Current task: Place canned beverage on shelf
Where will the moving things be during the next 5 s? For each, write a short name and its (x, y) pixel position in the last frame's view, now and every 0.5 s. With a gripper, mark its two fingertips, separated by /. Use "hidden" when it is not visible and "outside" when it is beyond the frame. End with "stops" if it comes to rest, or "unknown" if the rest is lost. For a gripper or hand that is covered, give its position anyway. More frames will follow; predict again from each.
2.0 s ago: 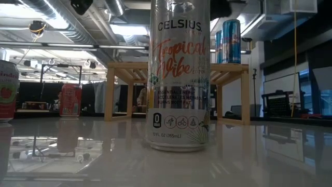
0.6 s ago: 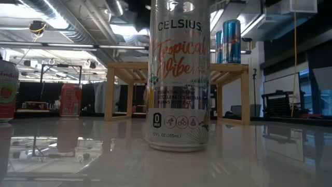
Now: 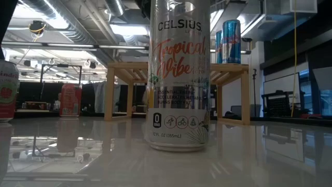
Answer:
robot's left gripper: (190, 58)/(197, 48) (194, 43)/(201, 30) (190, 43)/(200, 23) (186, 55)/(196, 43) (190, 69)/(198, 57) (189, 73)/(195, 66) (195, 13)/outside (184, 1)/outside (196, 26)/(202, 18) (199, 34)/(204, 26) (197, 35)/(203, 27)

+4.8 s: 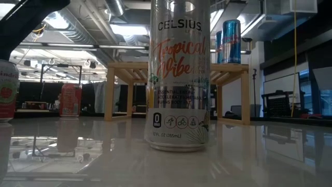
robot's left gripper: (197, 35)/(203, 27) (196, 36)/(203, 28) (197, 35)/(203, 27) (196, 36)/(203, 27) (196, 36)/(203, 27) (176, 23)/(181, 12) (147, 43)/(147, 33) (145, 63)/(145, 58) (158, 16)/(161, 6) outside outside

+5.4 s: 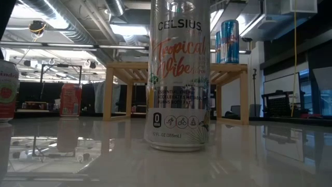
robot's left gripper: outside outside outside outside outside outside outside outside outside outside (170, 13)/outside

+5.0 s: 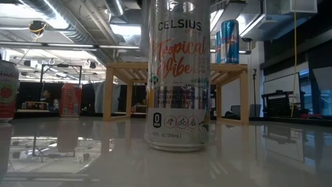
white Celsius can: (155, 25) (154, 61) (150, 80) (153, 82) (154, 82) (153, 83) (153, 83) (152, 83) (150, 83) stops
robot's left gripper: (170, 13)/outside (170, 47)/(163, 41) (166, 72)/(158, 68) (168, 73)/(159, 69) (169, 43)/(161, 34) (126, 11)/outside (108, 58)/(101, 31) (130, 92)/(138, 79) (129, 95)/(140, 87) (112, 98)/(118, 91) (128, 84)/(139, 72)
robot's right gripper: outside outside outside outside outside outside/(198, 4) (187, 40)/(199, 51) (169, 65)/(184, 73) (168, 65)/(183, 74) (175, 67)/(187, 78) (157, 58)/(171, 69)

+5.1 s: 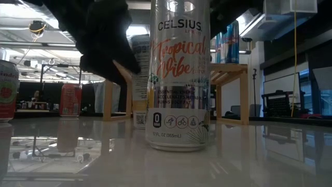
white Celsius can: (148, 82) (145, 82) (145, 81) (145, 81) (145, 81) (145, 81) (145, 81) (147, 80) (150, 77) (153, 65) (156, 24)
robot's left gripper: (126, 87)/(138, 75) (117, 87)/(128, 79) (110, 90)/(117, 80) (85, 46)/(77, 25) (77, 17)/outside (76, 17)/outside (76, 18)/outside stops
robot's right gripper: (153, 52)/(167, 64) (163, 60)/(177, 75) (164, 38)/(173, 56) outside/(153, 7) outside/(142, 1) outside/(143, 15) (132, 27)/(144, 47) (133, 33)/(147, 49) (139, 40)/(150, 53) (143, 21)/(153, 35) outside

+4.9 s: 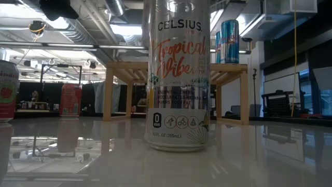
white Celsius can: (156, 24) hidden (200, 30) (198, 33) (201, 36) stops
robot's left gripper: (77, 17)/outside (77, 17)/outside (77, 17)/outside (80, 18)/outside (83, 19)/outside (84, 19)/outside (84, 19)/outside (85, 16)/outside (85, 16)/outside (87, 12)/outside (92, 7)/outside
robot's right gripper: outside outside outside outside/(201, 6) (199, 2)/(202, 9) (201, 13)/(202, 20) (203, 22)/(203, 28) (203, 21)/(202, 29) (201, 19)/(201, 27) outside outside

